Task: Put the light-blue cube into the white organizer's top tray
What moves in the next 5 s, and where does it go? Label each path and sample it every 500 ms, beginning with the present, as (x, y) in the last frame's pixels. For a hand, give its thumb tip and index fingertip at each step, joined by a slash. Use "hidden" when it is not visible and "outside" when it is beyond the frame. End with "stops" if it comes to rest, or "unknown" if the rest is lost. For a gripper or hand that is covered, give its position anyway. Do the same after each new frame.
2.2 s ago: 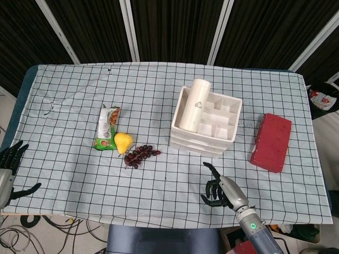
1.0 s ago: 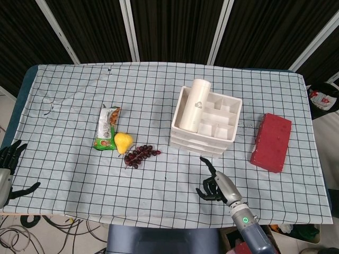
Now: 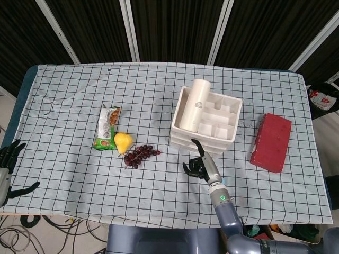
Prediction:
white organizer: (205, 122) (202, 123) (202, 123) (202, 123) (202, 123) (202, 123) (201, 124) (200, 125) stops
translucent organizer drawer: (202, 130) (199, 131) (199, 131) (198, 134) (198, 134) (198, 134) (197, 136) (195, 140) stops
white cylindrical bottle: (195, 106) (192, 106) (192, 107) (192, 107) (192, 107) (192, 107) (192, 107) (191, 109) (190, 112) stops
right robot hand: (184, 163)/(192, 140) (181, 158)/(185, 140) (182, 161)/(184, 144) (182, 172)/(182, 154) (190, 172)/(190, 148) (200, 166)/(200, 144) (200, 167)/(199, 149) (199, 174)/(199, 154) (205, 184)/(210, 150) (232, 188)/(239, 156) (244, 199)/(247, 175)

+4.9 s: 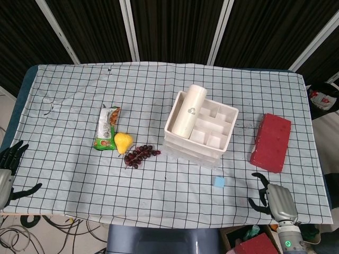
light-blue cube: (219, 182) (219, 182) (219, 182) (219, 182) (219, 182) (219, 182) (221, 181) (205, 169) (201, 158) (205, 156) (207, 156)
right robot hand: (249, 198)/(252, 174) (226, 201)/(227, 177) (219, 194)/(219, 175) (217, 189)/(218, 176) (218, 187)/(218, 176) (219, 188)/(218, 176) (221, 188)/(219, 174) (205, 176)/(203, 162) (200, 165)/(199, 152) (204, 162)/(203, 149) (205, 169)/(205, 160)

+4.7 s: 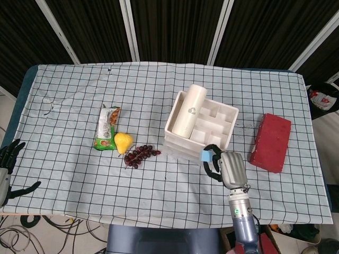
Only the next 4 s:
translucent organizer drawer: (194, 143) (194, 143) (194, 143) (194, 143) (194, 142) (197, 136) (200, 133) stops
right robot hand: (205, 162)/(204, 150) (205, 174)/(205, 167) (203, 185)/(205, 182) (192, 190)/(194, 188) (179, 177)/(181, 175) (179, 162)/(182, 159) (186, 164)/(188, 162) (233, 180)/(234, 163) (267, 191)/(267, 164)

